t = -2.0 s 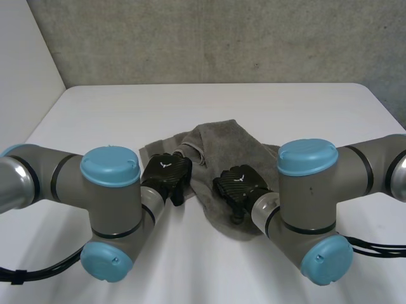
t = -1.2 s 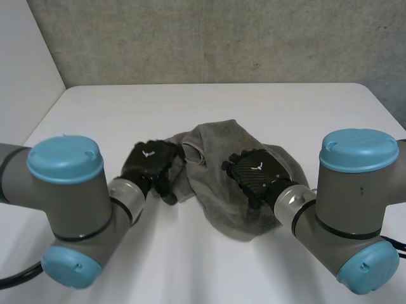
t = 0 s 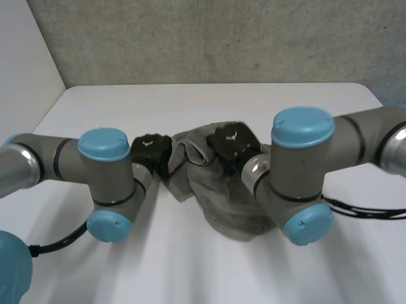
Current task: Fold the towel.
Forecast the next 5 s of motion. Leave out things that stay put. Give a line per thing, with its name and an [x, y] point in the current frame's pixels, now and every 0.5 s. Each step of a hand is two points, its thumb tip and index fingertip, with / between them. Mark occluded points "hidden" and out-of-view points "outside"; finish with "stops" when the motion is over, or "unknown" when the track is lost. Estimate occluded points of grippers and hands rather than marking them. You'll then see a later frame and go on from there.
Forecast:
gray towel: [228, 176] [222, 166] [213, 148] [203, 130] [193, 113] [232, 177] [230, 176] [228, 175] [226, 165] [202, 90] [207, 114]
left robot hand: [165, 175]/[169, 160] [144, 115]/[150, 96] [123, 102]/[129, 84] [103, 89]/[108, 72] [82, 76]/[87, 60] [110, 156]/[119, 139] [108, 151]/[115, 134] [111, 157]/[119, 140] [103, 142]/[110, 125] [76, 53]/[85, 56] [83, 95]/[95, 89]
right robot hand: [228, 172]/[211, 146] [251, 150]/[228, 118] [263, 130]/[243, 99] [276, 109]/[258, 81] [289, 89]/[273, 62] [316, 186]/[295, 141] [279, 179]/[251, 130] [278, 219]/[261, 186] [303, 168]/[290, 142] [331, 68]/[319, 51] [326, 116]/[311, 102]

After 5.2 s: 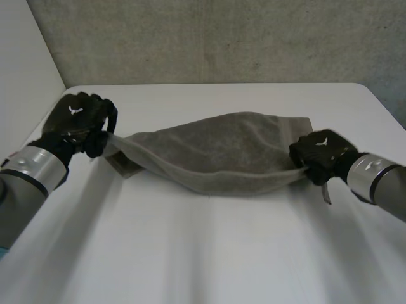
gray towel: [219, 153] [215, 115] [220, 102] [208, 76] [211, 131] [213, 133] [213, 127] [216, 158] [214, 165] [217, 160] [217, 160]
left robot hand: [96, 152]/[110, 133] [26, 43]/[38, 19] [72, 76]/[81, 60] [87, 122]/[95, 108] [87, 138]/[96, 124] [80, 139]/[89, 124] [69, 122]/[78, 106] [56, 148]/[70, 131] [90, 146]/[97, 134] [112, 140]/[115, 91] [108, 144]/[112, 86]
right robot hand: [315, 179]/[298, 164] [378, 62]/[354, 32] [344, 71]/[324, 48] [303, 128]/[287, 110] [311, 159]/[297, 139] [326, 161]/[312, 139] [341, 130]/[329, 108] [355, 144]/[328, 123] [320, 148]/[298, 129] [317, 139]/[294, 103] [334, 132]/[319, 86]

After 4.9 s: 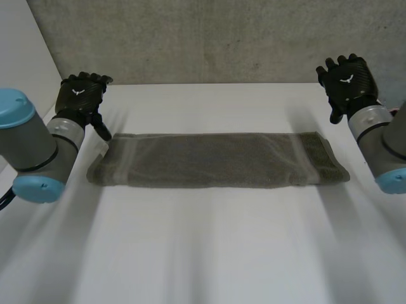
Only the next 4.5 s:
gray towel: [217, 160] [217, 160] [219, 160] [231, 166] [236, 170] [232, 171] [225, 172] [209, 174] [205, 182] [208, 181]
left robot hand: [108, 138]/[111, 80] [107, 167]/[117, 110] [106, 169]/[116, 113] [107, 158]/[116, 98] [122, 160]/[132, 98] [156, 179]/[170, 120] [175, 185]/[190, 128] [143, 146]/[148, 82] [149, 143]/[150, 80] [186, 186]/[194, 131]
right robot hand: [334, 120]/[320, 70] [331, 177]/[317, 151] [341, 175]/[330, 159] [271, 156]/[253, 133] [242, 153]/[221, 127] [273, 175]/[256, 151] [278, 189]/[263, 169] [202, 177]/[183, 156] [223, 179]/[191, 137] [232, 191]/[214, 146]

